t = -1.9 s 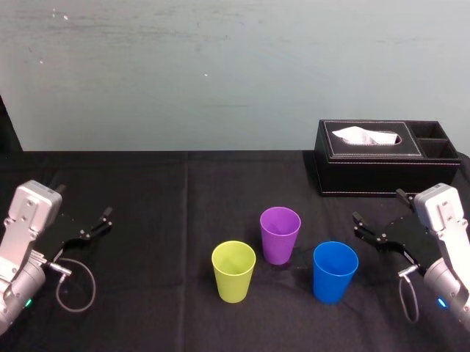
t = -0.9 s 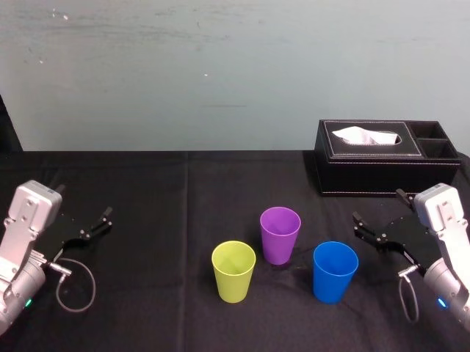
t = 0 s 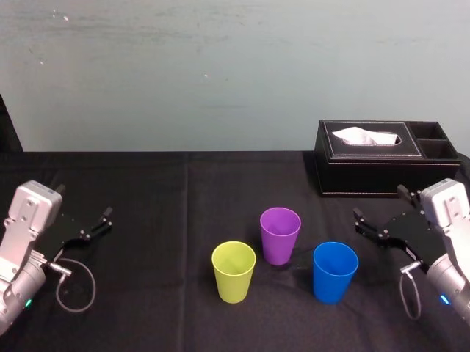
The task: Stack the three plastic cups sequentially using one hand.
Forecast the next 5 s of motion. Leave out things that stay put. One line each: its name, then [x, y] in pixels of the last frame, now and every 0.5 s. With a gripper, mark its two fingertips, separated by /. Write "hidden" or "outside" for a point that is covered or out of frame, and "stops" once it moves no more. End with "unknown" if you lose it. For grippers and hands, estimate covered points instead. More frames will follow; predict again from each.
robot's right gripper: [357, 207]/[398, 187] [372, 227]/[413, 207] [375, 273]/[414, 254] [348, 300]/[385, 280] [326, 292]/[362, 272] [319, 285]/[355, 264] [316, 276]/[352, 256] [311, 274]/[346, 254] [307, 274]/[343, 254] [305, 276]/[340, 257] [304, 275]/[339, 256]

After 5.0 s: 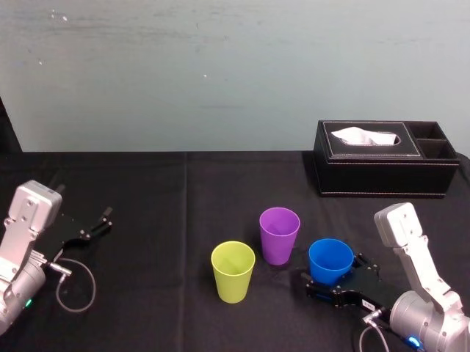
blue plastic cup: [329, 269] [330, 269] [322, 241] [315, 212] [307, 190] [294, 193] [286, 196] [283, 201] [283, 205] [281, 227] [280, 230]
robot's right gripper: [304, 275]/[339, 256] [307, 273]/[335, 258] [310, 263]/[337, 249] [305, 215]/[332, 201] [282, 189]/[308, 177] [269, 195]/[293, 184] [263, 200]/[288, 188] [261, 202]/[286, 190] [262, 209]/[286, 197] [259, 210]/[290, 195] [258, 208]/[292, 191]

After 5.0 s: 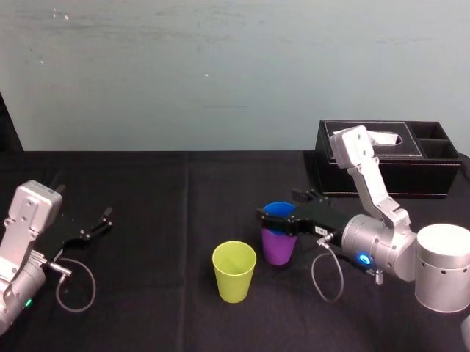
lime green plastic cup: [234, 271] [234, 271] [234, 271] [234, 271] [234, 271] [234, 271] [234, 271] [234, 271] [233, 271] [231, 272] [238, 252]
robot's right gripper: [258, 208]/[292, 191] [269, 197]/[304, 178] [278, 245]/[313, 223] [253, 291]/[287, 264] [232, 298]/[266, 270] [221, 290]/[255, 263] [215, 285]/[248, 260] [211, 283]/[244, 258] [208, 283]/[242, 258] [212, 280]/[237, 261] [214, 270]/[239, 251]

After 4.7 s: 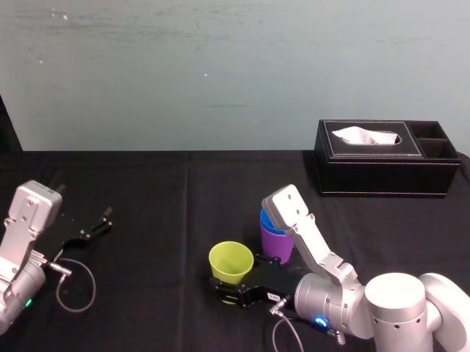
lime green plastic cup: [231, 272] [243, 238] [254, 205] [272, 189] [282, 192] [283, 197] [282, 208] [281, 220] [281, 224] stops
robot's right gripper: [212, 279]/[237, 261] [216, 250]/[242, 232] [229, 203]/[256, 186] [251, 194]/[278, 180] [262, 196]/[288, 183] [264, 200]/[291, 188] [264, 202]/[291, 190] [261, 204]/[294, 188] [263, 199]/[300, 182] [307, 179]/[349, 168] [346, 208]/[392, 202]

